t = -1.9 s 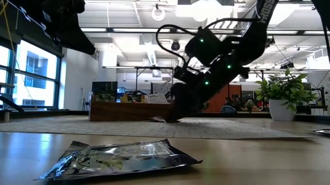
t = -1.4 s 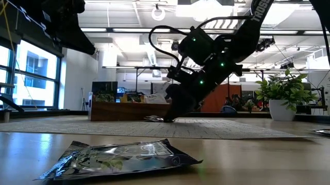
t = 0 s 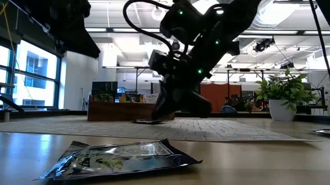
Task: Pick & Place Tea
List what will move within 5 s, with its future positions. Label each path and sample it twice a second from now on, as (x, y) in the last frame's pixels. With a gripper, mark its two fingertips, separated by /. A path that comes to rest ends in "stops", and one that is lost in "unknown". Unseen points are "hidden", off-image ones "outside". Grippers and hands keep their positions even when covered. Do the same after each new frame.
dark foil tea packet: (148, 122) (148, 118) (147, 116) (145, 115) (148, 112) (148, 83) (148, 55) (148, 27) (148, 38) (148, 49) (143, 63)
wooden tea box: (131, 111) (131, 111) (137, 111) (145, 110) stops
robot's left gripper: (99, 56)/(100, 52) (113, 84)/(117, 80) (134, 111)/(139, 106) (134, 113)/(139, 108) (136, 111)/(136, 110) (140, 56)/(140, 56) (136, 32)/(136, 32) (137, 33)/(137, 33) (135, 36)/(135, 36) (128, 50)/(129, 49) (115, 51)/(117, 51)
robot's right gripper: (153, 118)/(153, 116) (166, 126)/(162, 118) (171, 132)/(167, 125) (158, 126)/(155, 120) (160, 121)/(157, 114) (170, 68)/(171, 67) (162, 24)/(163, 31) (147, 20)/(148, 25) (148, 30)/(148, 31) (150, 40)/(150, 40) (154, 49)/(154, 49)

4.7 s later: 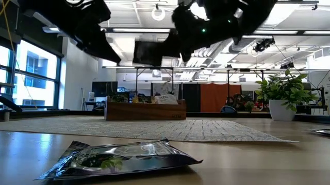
dark foil tea packet: (148, 53) (139, 69) (130, 84) (121, 100) stops
robot's left gripper: (120, 61)/(121, 60) (111, 34)/(113, 33) (104, 33)/(105, 32) (101, 37)/(103, 37) (101, 37)/(103, 37) (101, 39)/(102, 38) (103, 52)/(104, 52) (118, 68)/(119, 68) (121, 66)/(122, 64) stops
robot's right gripper: (150, 50)/(150, 50) (143, 53)/(143, 53) (129, 87)/(129, 87) (131, 92)/(131, 92) (126, 88)/(124, 82) (144, 68)/(143, 63) (195, 47)/(195, 45) (178, 41)/(178, 41) (232, 66)/(226, 69) outside/(318, 106) outside/(322, 134)

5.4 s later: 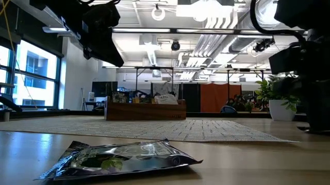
dark foil tea packet: (319, 130) (228, 92) (159, 73) (122, 94) stops
robot's left gripper: (122, 66)/(123, 64) (122, 66)/(123, 64) (117, 66)/(118, 65) (102, 64)/(104, 63) (101, 64)/(103, 64) (101, 65)/(103, 64) (101, 66)/(102, 65) (104, 76)/(106, 75) (117, 82)/(118, 81) (113, 92)/(116, 92) (114, 93)/(115, 93)
robot's right gripper: outside/(320, 140) (227, 87)/(227, 87) (149, 52)/(149, 52) (122, 85)/(122, 85) (119, 89)/(119, 86) (120, 88)/(121, 83) (122, 66)/(124, 63) (167, 42)/(169, 41) (170, 38)/(170, 40) (170, 42)/(171, 44) (170, 42)/(171, 44)

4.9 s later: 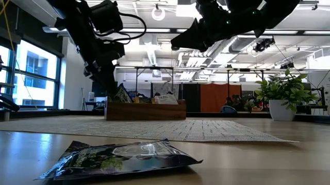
dark foil tea packet: (121, 97) (120, 92) (120, 88) (115, 87) (118, 84) (120, 84) (121, 92) (124, 100) (124, 100) (124, 101) (123, 103)
robot's left gripper: (113, 93)/(116, 93) (115, 85)/(115, 85) (110, 73)/(110, 73) (103, 90)/(103, 90) (111, 76)/(111, 76) (111, 75)/(111, 75) (106, 89)/(106, 89) (106, 89)/(106, 90) (94, 58)/(95, 59) (86, 42)/(86, 42) (86, 41)/(86, 41)
robot's right gripper: (170, 42)/(171, 44) (170, 42)/(171, 44) (170, 42)/(171, 44) (171, 43)/(171, 45) (171, 43)/(171, 45) (171, 44)/(171, 45) (171, 45)/(172, 46) (171, 44)/(171, 46) (157, 62)/(157, 62) (134, 94)/(134, 94) (120, 100)/(120, 100)

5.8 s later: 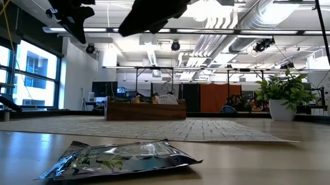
blackberry foil tea packet: (119, 160) (119, 160) (98, 159) (78, 158) (62, 158) (58, 158) (50, 149) (46, 134) (59, 109) (95, 90) (116, 87)
robot's left gripper: (85, 42)/(86, 42) (89, 50)/(89, 49) (22, 87)/(22, 85) outside (30, 135)/(33, 106) outside outside/(6, 113) (20, 145)/(27, 119) (30, 126)/(30, 125) (109, 69)/(109, 68) (114, 70)/(114, 70)
robot's right gripper: (124, 34)/(123, 35) (175, 69)/(167, 72) (161, 139)/(161, 139) (150, 170)/(149, 170) (138, 160)/(138, 160) (122, 122)/(122, 122) (110, 168)/(110, 168) (110, 161)/(110, 161) (107, 149)/(107, 148) (176, 48)/(174, 48) (179, 42)/(178, 43)

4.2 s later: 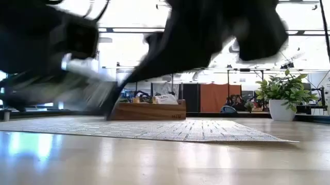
blackberry foil tea packet: (66, 94) (114, 87) (116, 87) (115, 90) (113, 93) (122, 103) (129, 121) (129, 121) (130, 120) (129, 120) (125, 121)
robot's left gripper: (46, 88)/(46, 87) (105, 83)/(105, 83) (109, 74)/(109, 74) (106, 87)/(106, 87) (106, 91)/(105, 91) (115, 89)/(112, 90) (115, 80)/(115, 81) (116, 43)/(118, 41) (118, 84)/(122, 81) (110, 107)/(115, 104) (113, 119)/(119, 116)
robot's right gripper: (123, 92)/(122, 92) (192, 42)/(190, 43) (178, 46)/(177, 47) (183, 52)/(182, 52) (184, 52)/(183, 53) (181, 50)/(180, 51) (166, 46)/(165, 47) (136, 80)/(136, 80) (138, 121)/(139, 120) (148, 133)/(148, 132) (141, 130)/(141, 130)

